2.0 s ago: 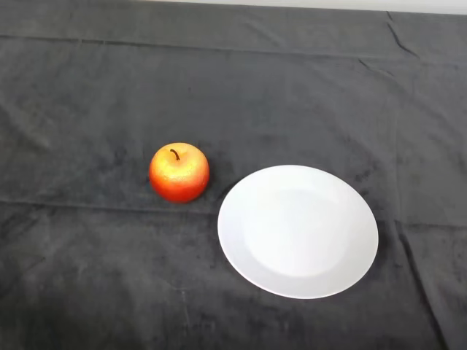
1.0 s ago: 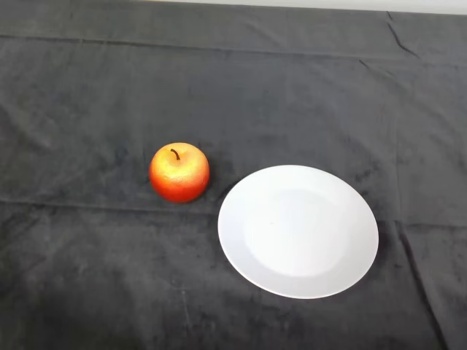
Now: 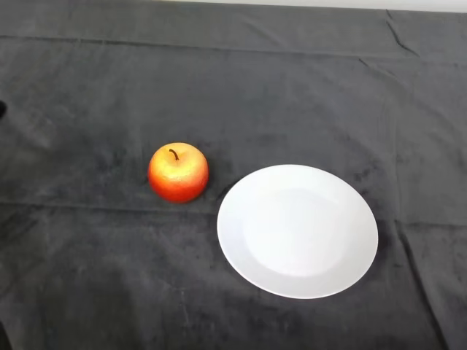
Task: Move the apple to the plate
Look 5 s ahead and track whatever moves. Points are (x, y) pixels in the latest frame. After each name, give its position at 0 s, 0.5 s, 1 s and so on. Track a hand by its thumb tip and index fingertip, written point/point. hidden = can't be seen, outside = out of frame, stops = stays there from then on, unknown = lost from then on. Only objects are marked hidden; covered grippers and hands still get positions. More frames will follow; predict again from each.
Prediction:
red-yellow apple: (179, 172) (179, 172) (179, 172) (179, 172) (179, 172) (179, 172) (182, 179) (181, 174) (185, 161) (222, 155) (274, 174)
black robot hand: (4, 107)/(0, 36) (77, 117)/(0, 31) (128, 143)/(9, 37) (177, 168)/(89, 49) (199, 202)/(145, 71) (206, 227)/(171, 98) (203, 215)/(206, 149) (199, 211)/(204, 146) (204, 199)/(210, 131) (236, 193)/(249, 121) (286, 214)/(312, 141)

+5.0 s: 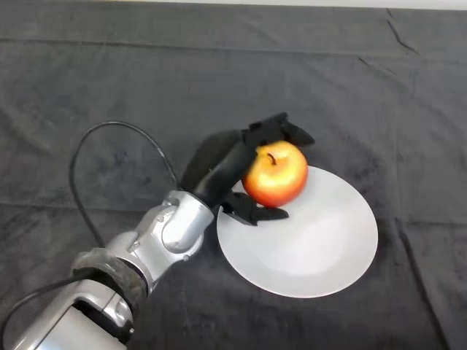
red-yellow apple: (274, 174) (290, 201) (289, 201) (298, 201) stops
black robot hand: (286, 214)/(312, 141) (296, 243)/(332, 174) (295, 242)/(329, 168) (294, 238)/(319, 125) (260, 240)/(288, 108) (217, 214)/(228, 66) (165, 182)/(146, 26) (104, 153)/(53, 0) (55, 157)/(0, 0) outside outside

